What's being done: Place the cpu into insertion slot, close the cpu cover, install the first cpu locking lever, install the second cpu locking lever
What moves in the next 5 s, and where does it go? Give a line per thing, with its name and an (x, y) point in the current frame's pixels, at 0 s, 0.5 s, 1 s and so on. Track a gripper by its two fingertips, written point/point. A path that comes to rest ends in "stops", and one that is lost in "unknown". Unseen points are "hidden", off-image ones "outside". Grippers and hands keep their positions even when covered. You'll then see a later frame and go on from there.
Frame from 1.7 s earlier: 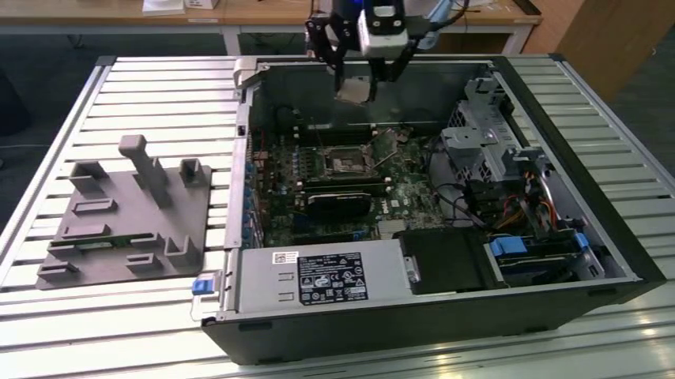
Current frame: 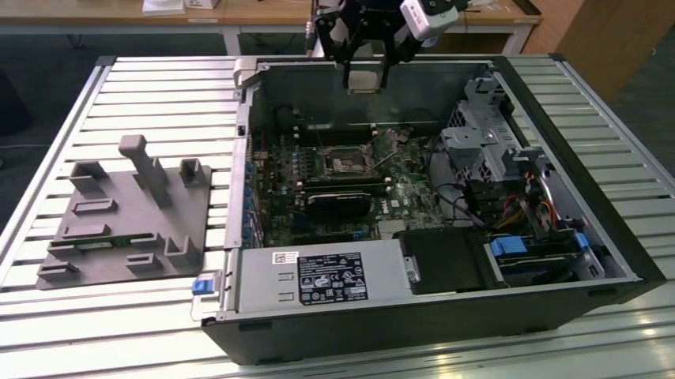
gripper: (377, 91)/(346, 90) (377, 91)/(346, 90) (378, 91)/(347, 90) (378, 92)/(348, 90) (379, 93)/(349, 89) (380, 94)/(350, 89) (381, 96)/(351, 90) (381, 98)/(352, 90) (382, 100)/(353, 91) stops

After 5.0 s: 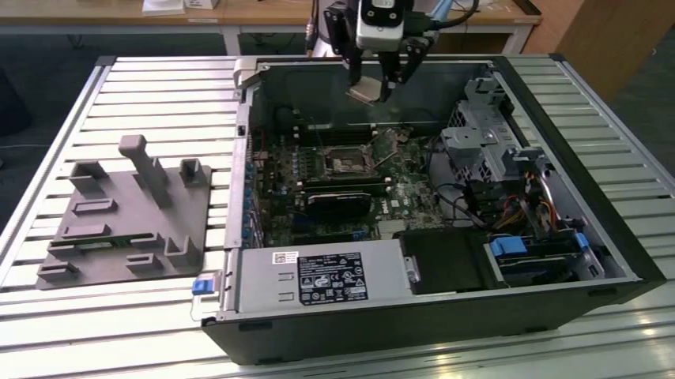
silver CPU chip: (366, 89) (367, 91) (367, 93) (367, 95) (367, 96) (368, 97) (368, 98) (368, 100) (365, 103) (364, 106) (364, 110)
gripper: (382, 105)/(356, 92) (382, 107)/(357, 93) (381, 109)/(359, 94) (381, 110)/(360, 94) (380, 112)/(361, 95) (380, 114)/(362, 96) (379, 116)/(364, 97) (378, 117)/(364, 98) (374, 121)/(360, 102) (372, 124)/(361, 105) (371, 128)/(362, 108)

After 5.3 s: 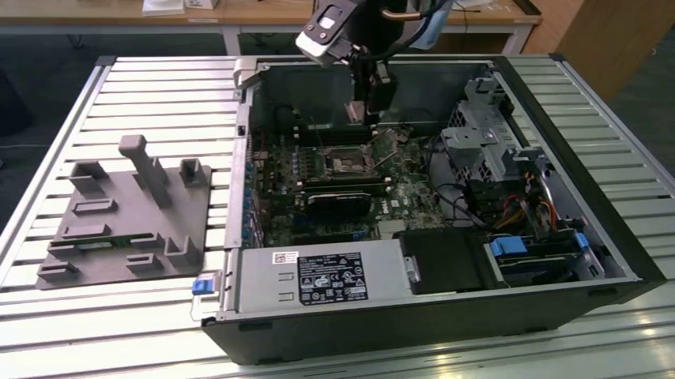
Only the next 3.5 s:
silver CPU chip: (364, 111) (361, 113) (357, 115) (352, 117) (352, 121) (352, 124) stops
gripper: (369, 129)/(361, 109) (365, 130)/(359, 111) (361, 132)/(355, 112) (357, 134)/(352, 115) (356, 138)/(352, 119) (356, 141)/(351, 121) stops

